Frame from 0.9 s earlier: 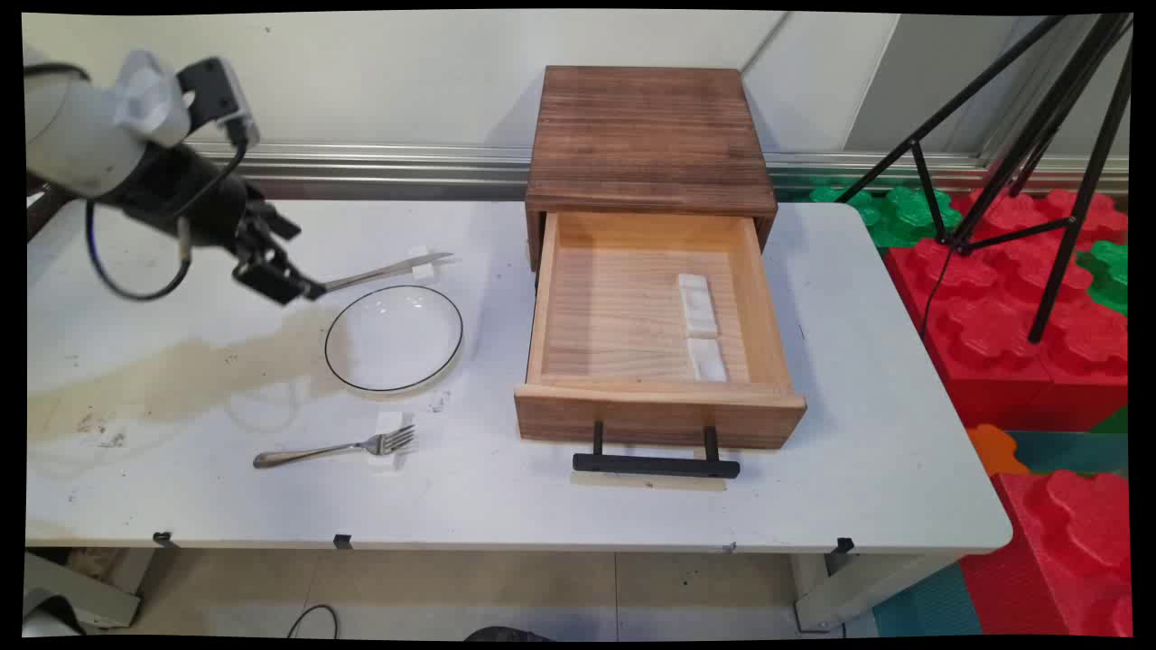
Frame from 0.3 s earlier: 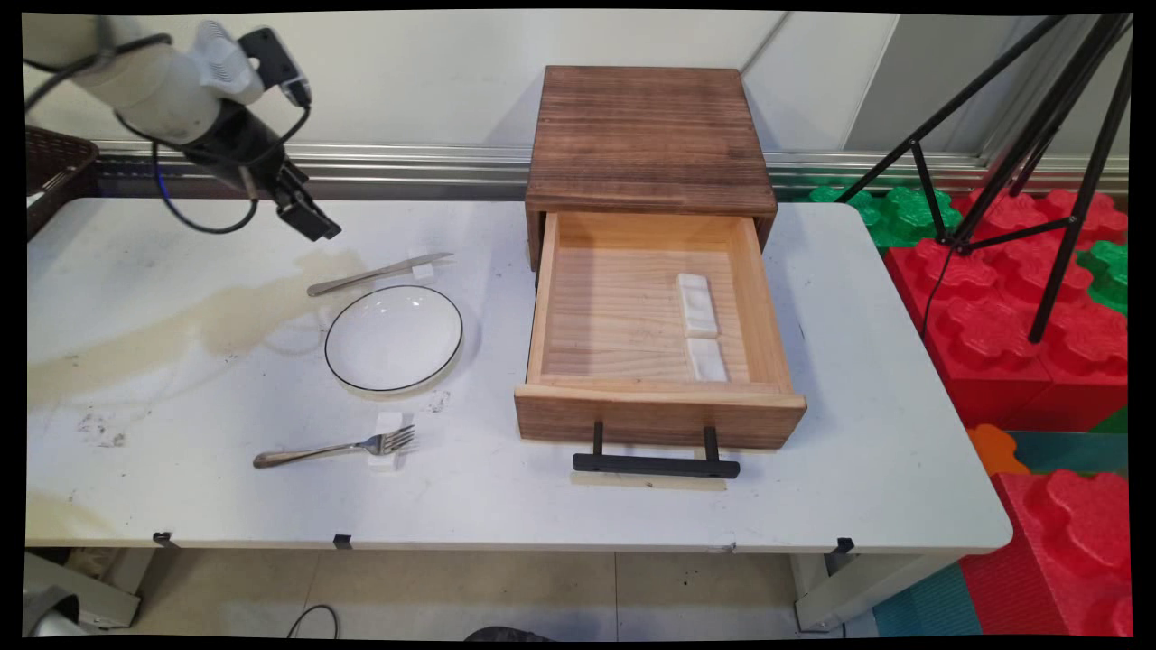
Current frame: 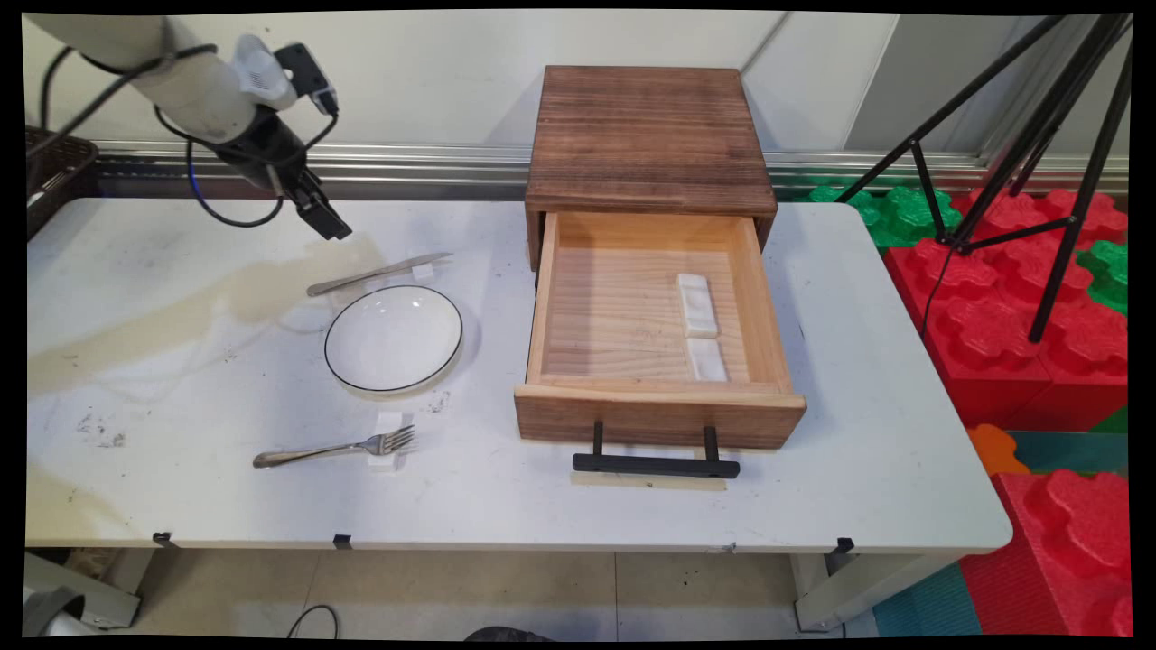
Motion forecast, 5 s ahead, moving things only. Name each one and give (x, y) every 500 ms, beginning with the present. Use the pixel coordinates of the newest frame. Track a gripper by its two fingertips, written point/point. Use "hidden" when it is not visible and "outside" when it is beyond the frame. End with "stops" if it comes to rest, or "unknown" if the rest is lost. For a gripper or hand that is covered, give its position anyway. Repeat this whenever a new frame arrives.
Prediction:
silver table knife: (379, 273) (379, 273) (379, 273) (379, 273) (379, 273) (379, 273) (374, 272) (376, 241) (385, 190) (404, 143) (467, 108)
black robot gripper: (341, 238)/(349, 229) (363, 253)/(370, 244) (376, 265)/(381, 254) (384, 276)/(385, 262) (392, 287)/(390, 269) (392, 280)/(390, 269) (386, 277)/(385, 268) (389, 246)/(387, 237) (399, 194)/(396, 187) (419, 147)/(415, 139) (480, 113)/(476, 104)

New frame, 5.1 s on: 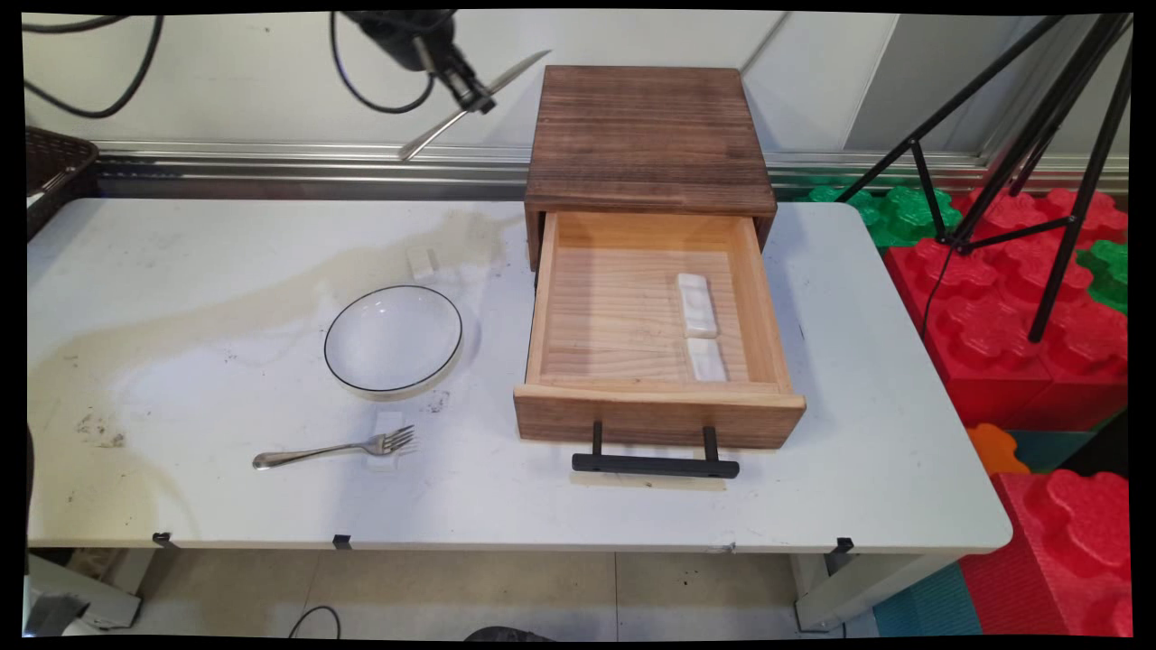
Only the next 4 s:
silver table knife: (475, 103) (535, 97) (616, 121) (656, 165) (667, 212) (674, 238) (671, 261) (663, 280) (656, 292)
black robot gripper: (488, 108)/(484, 99) (547, 103)/(543, 94) (627, 130)/(623, 117) (665, 174)/(662, 162) (678, 221)/(674, 209) (684, 247)/(680, 236) (682, 269)/(678, 258) (672, 288)/(669, 277) (666, 300)/(664, 289)

